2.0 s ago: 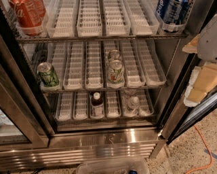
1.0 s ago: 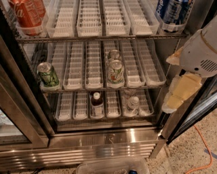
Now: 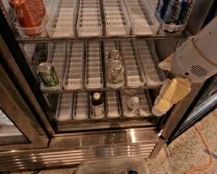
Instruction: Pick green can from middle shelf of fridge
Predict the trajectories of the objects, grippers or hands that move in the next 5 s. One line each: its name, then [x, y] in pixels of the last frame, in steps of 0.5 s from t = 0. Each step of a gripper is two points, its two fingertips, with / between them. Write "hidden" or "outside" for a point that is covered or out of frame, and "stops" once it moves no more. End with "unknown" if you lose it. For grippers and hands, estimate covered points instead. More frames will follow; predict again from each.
robot gripper: [155, 112]/[159, 65] [147, 116]/[153, 68] [139, 120]/[147, 71] [126, 115]/[139, 70] [124, 110]/[138, 66] [111, 107]/[133, 71] [102, 104]/[129, 75] [92, 95]/[121, 70] [82, 86]/[112, 66] [72, 84]/[107, 65] [64, 83]/[101, 64]

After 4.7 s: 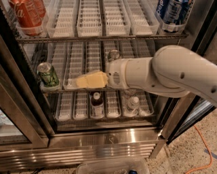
robot gripper: [69, 84]/[106, 65] [62, 83]/[99, 63] [55, 82]/[92, 62] [49, 82]/[86, 61] [45, 87]/[82, 61] [42, 90]/[78, 62] [38, 93]/[75, 66] [32, 97]/[70, 71] [26, 99]/[63, 74] [24, 98]/[61, 73] [31, 91]/[60, 72]

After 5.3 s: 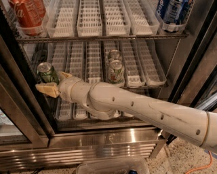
green soda can: [48, 75] [48, 75] [48, 75] [48, 75] [49, 74] [49, 74] [50, 71] [50, 66] [49, 60] [52, 63] [55, 66]
robot gripper: [36, 86]/[59, 72] [37, 84]/[61, 71] [36, 82]/[58, 71] [37, 80]/[55, 71] [38, 79]/[56, 70] [39, 79]/[56, 70] [39, 76]/[57, 67] [38, 71]/[56, 60] [37, 66]/[56, 54] [40, 68]/[59, 56] [43, 71]/[63, 58]

